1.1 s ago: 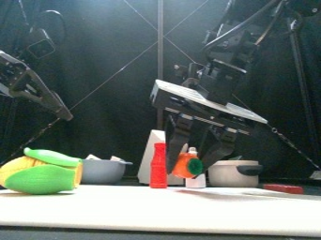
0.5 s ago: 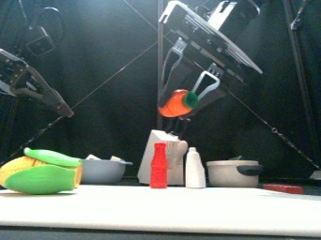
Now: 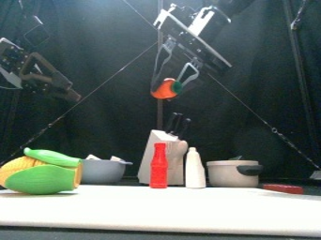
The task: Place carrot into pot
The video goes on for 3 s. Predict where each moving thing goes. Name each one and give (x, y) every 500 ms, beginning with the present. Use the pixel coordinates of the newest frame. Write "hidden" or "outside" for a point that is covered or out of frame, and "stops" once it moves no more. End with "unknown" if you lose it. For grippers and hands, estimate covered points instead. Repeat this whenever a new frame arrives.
orange toy carrot: (167, 89) (177, 93) (194, 101) (231, 127) (242, 152) (243, 157) (240, 159)
robot's left gripper: (59, 85) (65, 79) (63, 82) (62, 84) (62, 86) stops
robot's right gripper: (169, 80) (153, 96) (196, 91) (237, 123) (244, 146) (245, 151) (239, 146)

